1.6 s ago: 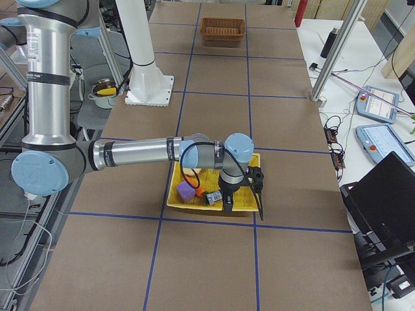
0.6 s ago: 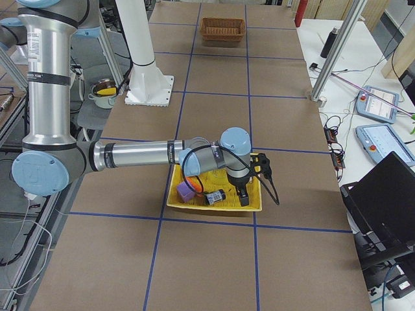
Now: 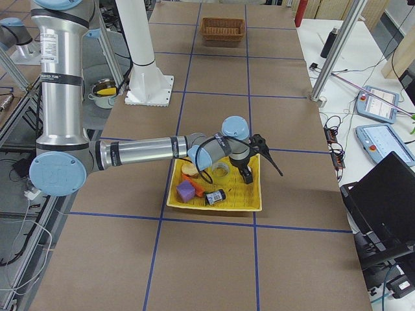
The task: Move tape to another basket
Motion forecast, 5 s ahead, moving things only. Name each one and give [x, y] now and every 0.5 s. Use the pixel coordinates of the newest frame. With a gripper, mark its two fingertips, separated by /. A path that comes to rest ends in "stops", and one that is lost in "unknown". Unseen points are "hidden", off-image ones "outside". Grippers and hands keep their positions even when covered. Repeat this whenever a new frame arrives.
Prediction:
yellow tape roll: [220, 170] [220, 170] [220, 170] [222, 168] [225, 165] [227, 163] [237, 140] [248, 114] [254, 92] [250, 80] [245, 68]
robot's left gripper: outside outside outside outside outside outside outside outside outside outside [252, 7]/[250, 6]
robot's right gripper: [237, 165]/[247, 182] [231, 165]/[240, 180] [224, 167]/[234, 181] [222, 173]/[230, 183] [226, 173]/[229, 176] [234, 166]/[236, 169] [248, 146]/[250, 149] [255, 116]/[256, 120] [254, 96]/[255, 99] [250, 82]/[251, 86] [246, 73]/[246, 76]

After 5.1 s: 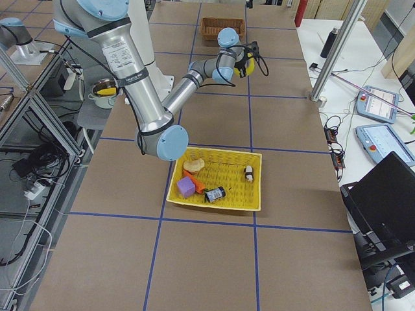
yellow tape roll: [244, 65] [239, 57] [233, 49] [229, 43] [228, 40] stops
robot's left gripper: [251, 9]/[248, 8] [242, 21]/[237, 18] [237, 25]/[231, 22] [237, 31]/[233, 27] [235, 34]/[231, 29] [234, 34]/[230, 30] [233, 35]/[229, 30] [232, 36]/[227, 31] [230, 37]/[225, 32] stops
robot's right gripper: [244, 71]/[245, 74] [239, 61]/[240, 64] [234, 54]/[234, 58] [229, 51]/[229, 54] [227, 47]/[228, 51] stops

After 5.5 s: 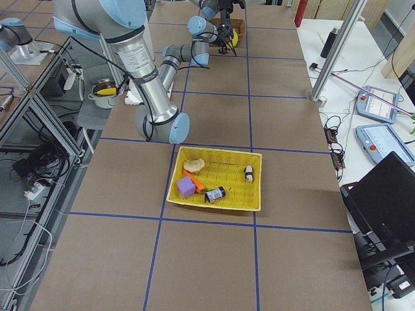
yellow tape roll: [228, 38] [228, 38] [228, 37] [228, 34] [232, 23] [230, 16] [223, 15] [218, 14] [223, 16] [228, 17] [229, 20]
robot's left gripper: [227, 38]/[224, 35] [227, 39]/[224, 35] [227, 39]/[224, 36] [228, 37]/[226, 34] [234, 20]/[232, 18] [230, 14]/[227, 12] [220, 12]/[219, 12] [216, 14]/[216, 13] [221, 15]/[222, 14] [229, 17]/[230, 16] [229, 18]/[229, 16]
robot's right gripper: [227, 38]/[229, 49] [225, 39]/[227, 55] [228, 44]/[231, 60] [241, 60]/[244, 76] [255, 88]/[258, 101] [262, 123]/[270, 138] [258, 164]/[267, 183] [241, 185]/[248, 206] [234, 193]/[239, 215] stops

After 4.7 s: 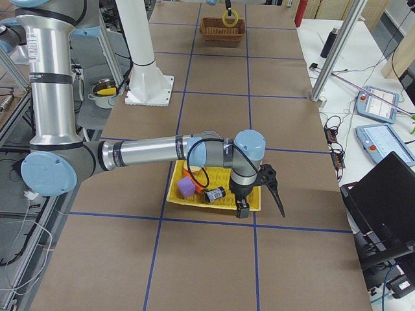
yellow tape roll: [230, 18] [228, 21] [227, 25] stops
robot's left gripper: [229, 18]/[230, 16] [229, 18]/[229, 16] [232, 16]/[232, 13] [240, 7]/[237, 7] outside/[245, 2] outside outside stops
robot's right gripper: [234, 193]/[239, 215] [234, 193]/[239, 215] [233, 195]/[238, 217] [233, 195]/[238, 217] [233, 195]/[238, 217] [232, 197]/[237, 219] [231, 198]/[236, 221] stops

